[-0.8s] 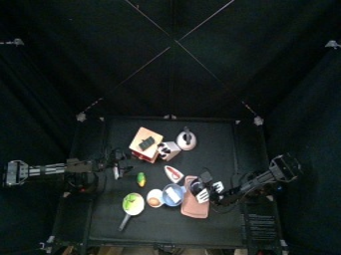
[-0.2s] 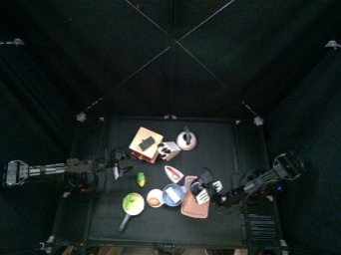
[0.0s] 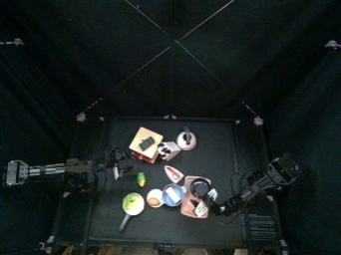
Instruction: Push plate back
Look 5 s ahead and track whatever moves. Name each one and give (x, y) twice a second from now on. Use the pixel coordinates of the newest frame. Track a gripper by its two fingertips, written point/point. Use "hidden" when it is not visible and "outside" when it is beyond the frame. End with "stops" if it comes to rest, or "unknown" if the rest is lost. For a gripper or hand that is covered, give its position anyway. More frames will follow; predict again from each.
pink rectangular plate: (196, 197) (196, 197) (196, 197) (197, 197) (200, 193) (202, 188) (203, 183) (203, 177) (205, 172) (206, 169) (206, 169)
black pot: (200, 188) (200, 188) (200, 188) (201, 188) (202, 183) (203, 177) (202, 171) (201, 167) (201, 163) stops
robot's right gripper: (191, 199)/(198, 191) (194, 212)/(200, 205) (202, 208)/(206, 205) (204, 201)/(208, 198) (205, 196)/(209, 193) (210, 186)/(214, 184) (210, 179)/(215, 177) (211, 170)/(216, 169) (211, 165)/(215, 164) (209, 159)/(213, 158) (208, 157)/(213, 156)

